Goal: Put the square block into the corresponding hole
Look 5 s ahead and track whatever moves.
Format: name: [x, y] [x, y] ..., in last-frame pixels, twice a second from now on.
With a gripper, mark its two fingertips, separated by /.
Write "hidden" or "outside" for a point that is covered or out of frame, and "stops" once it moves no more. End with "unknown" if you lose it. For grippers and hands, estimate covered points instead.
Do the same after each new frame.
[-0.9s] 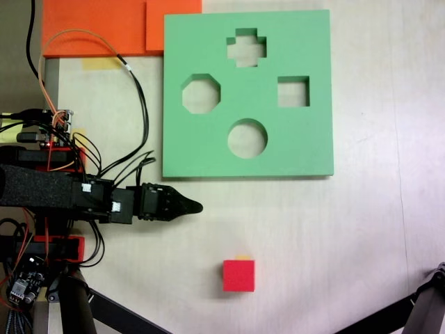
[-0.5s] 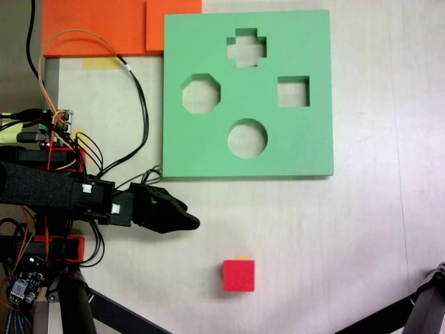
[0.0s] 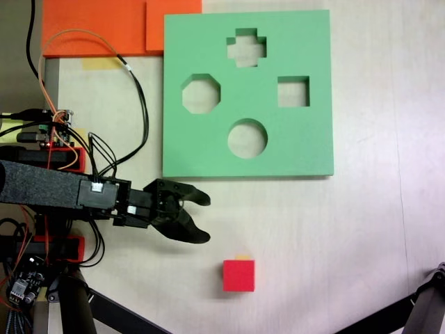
red square block: [238, 276] [238, 276] [238, 276] [238, 274] [235, 266] [239, 243] [254, 196] [268, 144] [281, 86] [287, 86] [290, 86]
black robot gripper: [210, 238]/[210, 201] [211, 271]/[217, 216] [225, 302]/[232, 241] [229, 305]/[238, 251] [231, 289]/[238, 247] [237, 261]/[243, 225] [249, 214]/[254, 177] [262, 163]/[267, 124] [277, 104]/[280, 67] [283, 104]/[285, 66] [286, 104]/[287, 66]

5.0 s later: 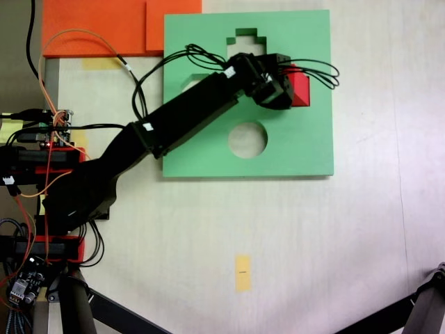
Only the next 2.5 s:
black robot gripper: [286, 104]/[287, 66] [274, 154]/[269, 106] [262, 203]/[251, 145] [248, 229]/[240, 183] [225, 220]/[225, 207] [205, 213]/[204, 212]

